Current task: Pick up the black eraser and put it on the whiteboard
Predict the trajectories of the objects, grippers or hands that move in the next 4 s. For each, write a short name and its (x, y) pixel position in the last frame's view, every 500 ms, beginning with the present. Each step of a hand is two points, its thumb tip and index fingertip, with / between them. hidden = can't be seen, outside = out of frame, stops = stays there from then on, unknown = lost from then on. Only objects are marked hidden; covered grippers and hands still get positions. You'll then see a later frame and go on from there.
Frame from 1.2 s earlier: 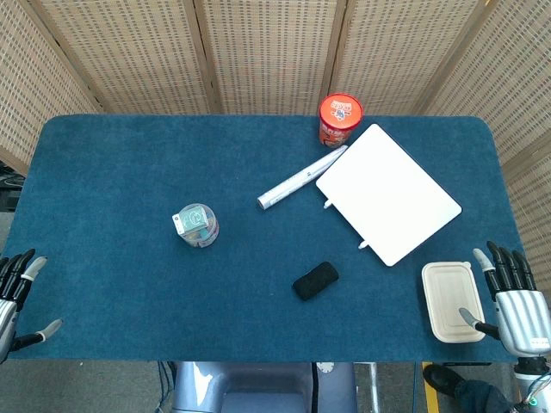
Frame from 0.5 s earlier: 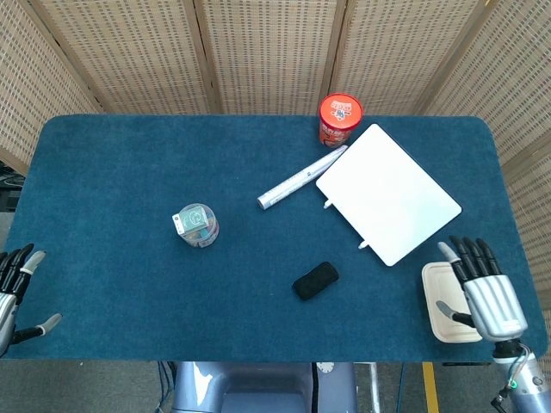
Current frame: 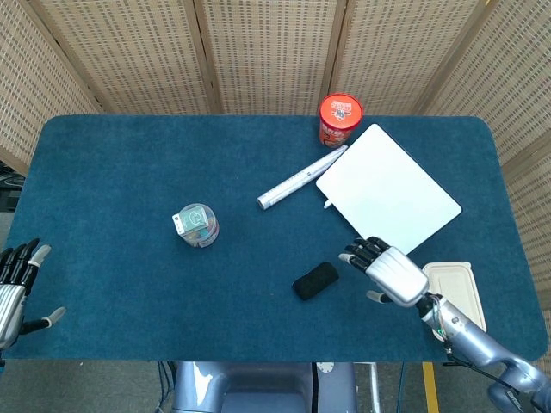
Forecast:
black eraser: (315, 281) (315, 281) (314, 280) (310, 278) (315, 255) (345, 225) (379, 205) stops
right robot hand: (368, 293)/(340, 256) (335, 302)/(306, 277) (321, 294)/(295, 273) (315, 289)/(291, 271) (319, 266)/(297, 248) (345, 237)/(327, 217) (376, 218)/(361, 193) (380, 221)/(364, 178) (386, 226)/(365, 177)

